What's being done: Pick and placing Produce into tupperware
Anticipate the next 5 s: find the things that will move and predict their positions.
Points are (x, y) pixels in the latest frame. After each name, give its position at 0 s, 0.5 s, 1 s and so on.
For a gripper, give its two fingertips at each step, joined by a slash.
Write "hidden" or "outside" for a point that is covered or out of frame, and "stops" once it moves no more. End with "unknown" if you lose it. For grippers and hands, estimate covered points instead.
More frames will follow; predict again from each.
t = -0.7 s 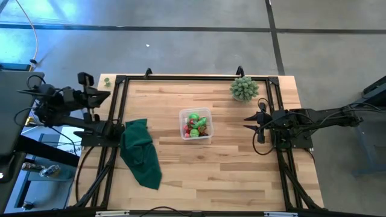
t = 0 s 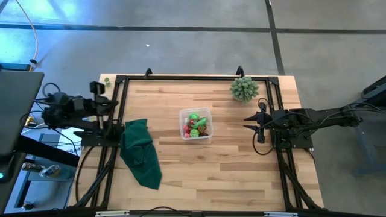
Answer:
robot's left gripper: (119, 102)/(119, 102) (135, 113)/(135, 113) (140, 117)/(140, 117) (145, 119)/(145, 119) (147, 120)/(147, 120) (151, 124)/(151, 124) stops
robot's right gripper: (243, 125)/(243, 120) (243, 125)/(243, 120) (243, 127)/(243, 122) (243, 127)/(243, 122) (241, 122)/(240, 117) (246, 106)/(245, 103) (271, 97)/(270, 92) (269, 103)/(267, 99) (257, 113)/(257, 108) (256, 112)/(256, 111) (248, 116)/(248, 116)

